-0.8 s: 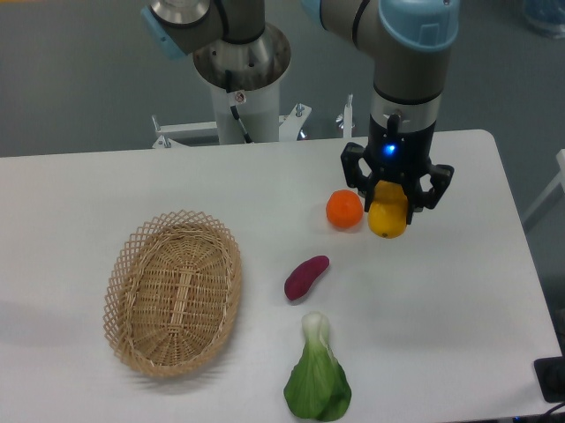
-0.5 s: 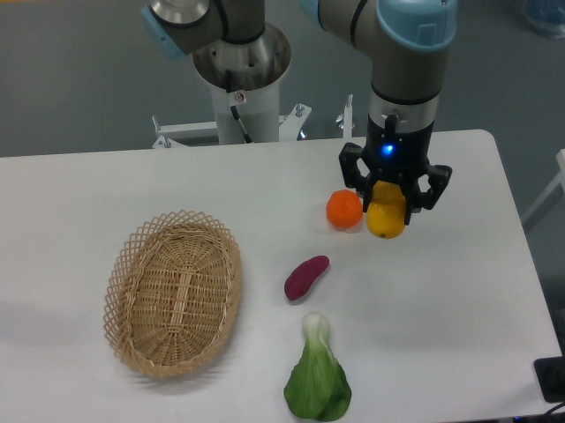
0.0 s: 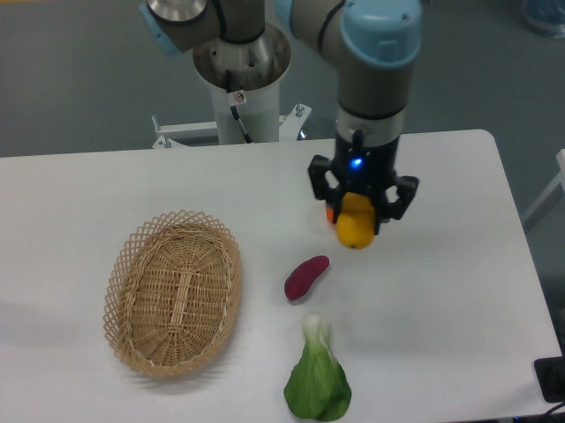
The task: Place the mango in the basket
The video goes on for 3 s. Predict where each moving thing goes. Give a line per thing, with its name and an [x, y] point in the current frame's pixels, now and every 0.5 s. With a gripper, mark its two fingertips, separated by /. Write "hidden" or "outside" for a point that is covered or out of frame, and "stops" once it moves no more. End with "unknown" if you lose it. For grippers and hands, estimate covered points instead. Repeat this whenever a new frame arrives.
yellow mango: [357, 219] [272, 260] [211, 292] [185, 300] [177, 297] stops
gripper: [374, 227]/[345, 220] [288, 260]/[259, 254] [219, 306]/[192, 298] [196, 315]/[171, 306] [185, 316]/[161, 305] [183, 319]/[155, 307] [188, 322]/[145, 303]

